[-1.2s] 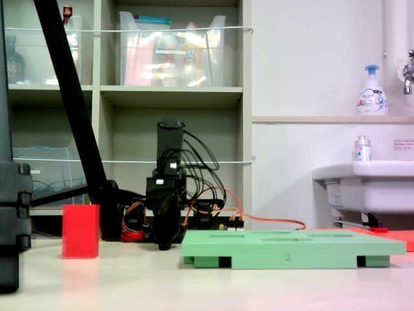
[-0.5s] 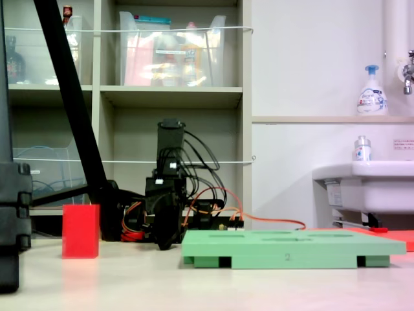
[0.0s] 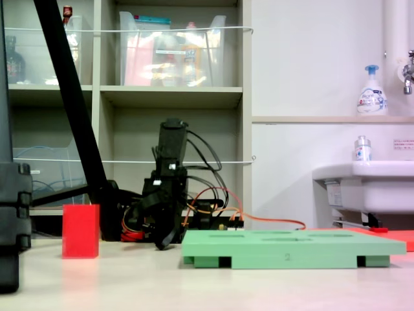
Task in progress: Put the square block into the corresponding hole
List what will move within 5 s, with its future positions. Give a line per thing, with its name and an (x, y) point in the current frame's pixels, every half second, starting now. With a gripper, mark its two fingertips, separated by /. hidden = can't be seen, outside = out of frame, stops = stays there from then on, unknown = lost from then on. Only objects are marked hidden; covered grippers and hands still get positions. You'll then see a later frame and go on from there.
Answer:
red square block: (81, 231) (81, 231) (81, 231) (81, 231) (85, 231) (94, 230) (97, 228) (157, 181) (202, 183) (215, 196) (222, 202)
black robot gripper: (131, 224)/(160, 248) (107, 203)/(135, 226) (68, 177)/(124, 198) (50, 195)/(120, 224) (53, 220)/(118, 240) (65, 234)/(116, 235) (74, 231)/(119, 231) (137, 182)/(177, 183) (183, 183)/(222, 184) (195, 196)/(236, 197) (203, 201)/(244, 203)

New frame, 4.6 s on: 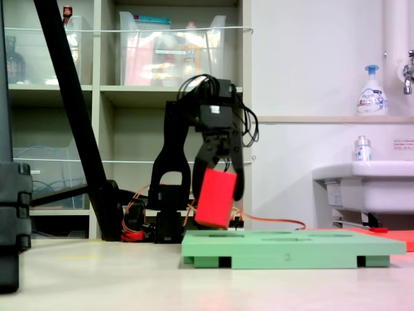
red square block: (216, 199) (224, 202) (228, 206) (231, 211) (232, 214) (230, 227) (225, 233) stops
black robot gripper: (197, 198)/(237, 200) (204, 202)/(245, 203) (207, 206)/(249, 208) (211, 212)/(251, 214) (213, 216)/(253, 217) (204, 227)/(250, 231) (184, 198)/(248, 222) (154, 70)/(208, 102) (128, 109)/(150, 143) (161, 245)/(164, 249) (162, 246)/(165, 249)

